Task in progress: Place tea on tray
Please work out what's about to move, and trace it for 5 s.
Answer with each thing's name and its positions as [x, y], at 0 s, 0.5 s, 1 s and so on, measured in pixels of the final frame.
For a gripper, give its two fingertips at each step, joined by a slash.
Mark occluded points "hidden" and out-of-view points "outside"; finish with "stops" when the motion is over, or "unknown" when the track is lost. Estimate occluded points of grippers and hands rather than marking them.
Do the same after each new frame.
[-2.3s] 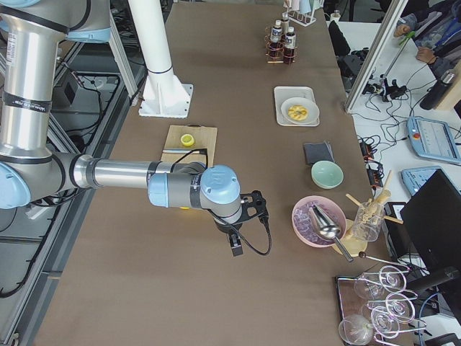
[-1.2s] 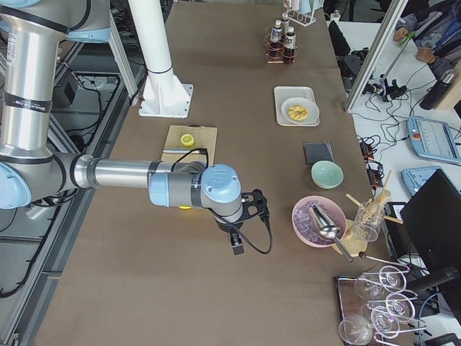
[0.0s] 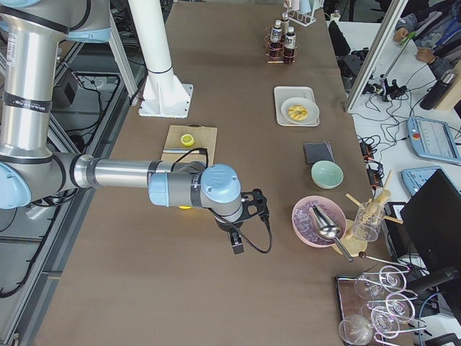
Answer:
robot's left gripper: outside outside outside outside [271, 3]/[269, 8] [273, 16]/[272, 22] [277, 21]/[276, 28] [278, 24]/[277, 30] stops
robot's right gripper: [231, 221]/[238, 247] [230, 221]/[238, 247] [229, 225]/[236, 251] [227, 227]/[233, 254] [224, 228]/[230, 255] stops

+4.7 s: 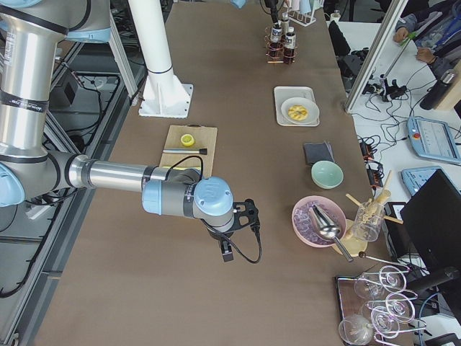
dark tea bottle with white cap: [275, 40] [275, 37] [276, 35] [273, 33] [266, 31] [259, 39] [255, 59] [250, 75] [245, 81] [241, 86] [240, 86]
robot's left gripper: [279, 26]/[279, 30] [280, 26]/[280, 30] [281, 25]/[281, 28] [282, 13]/[282, 16] [273, 2]/[274, 5] [266, 24]/[267, 27] [268, 42]/[269, 45] [253, 62]/[254, 65] [248, 69]/[248, 73] [247, 71]/[246, 74] [247, 64]/[246, 72]
robot's right gripper: [222, 227]/[228, 254] [222, 227]/[228, 253] [222, 227]/[228, 254] [221, 228]/[227, 254] [221, 228]/[226, 254] [221, 227]/[226, 254] [221, 226]/[226, 253] [221, 225]/[227, 252] [221, 225]/[226, 252] [222, 224]/[228, 251] [236, 189]/[243, 213]

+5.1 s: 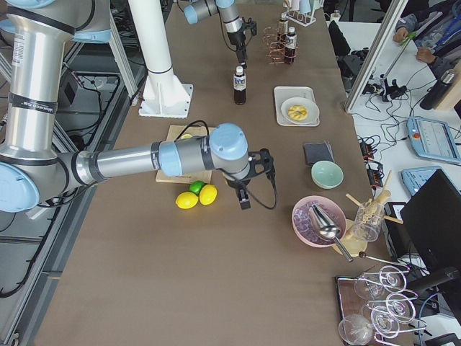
dark tea bottle with white cap: [240, 86] [240, 86] [240, 86] [240, 86] [240, 86] [241, 86] [241, 86] [241, 86] [252, 82] [273, 73] [288, 69]
robot's left gripper: [247, 62]/[246, 70] [254, 49]/[253, 57] [263, 37]/[260, 45] [265, 28]/[262, 36] [266, 25]/[263, 32] [266, 23]/[263, 31] [266, 23]/[263, 30] [266, 23]/[263, 30] [266, 23]/[263, 30] [266, 16]/[263, 24] [263, 1]/[262, 8]
robot's right gripper: [239, 180]/[245, 204] [248, 115]/[248, 135] [239, 74]/[237, 91] [240, 57]/[239, 70] [239, 58]/[239, 68] [242, 62]/[242, 72] [241, 66]/[242, 74] [240, 69]/[240, 74] [243, 68]/[244, 72] [267, 57]/[267, 61] [292, 52]/[293, 55]

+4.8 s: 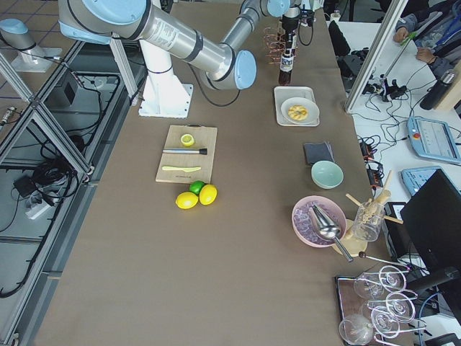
dark tea bottle with white cap: [286, 67] [290, 72] [294, 77] [297, 80] stops
robot's left gripper: [265, 6]/[263, 13] outside/[261, 5] outside/[257, 3] outside/[257, 3] outside/[257, 3] outside outside/[254, 0] outside outside outside outside
robot's right gripper: [286, 50]/[287, 54] [296, 55]/[297, 59] [298, 61]/[298, 65] [299, 64]/[300, 68] [301, 56]/[303, 66] [303, 57]/[307, 70] [295, 104]/[302, 118] [281, 164]/[290, 182] [266, 207]/[274, 231] [253, 222]/[261, 247] [255, 219]/[263, 244]

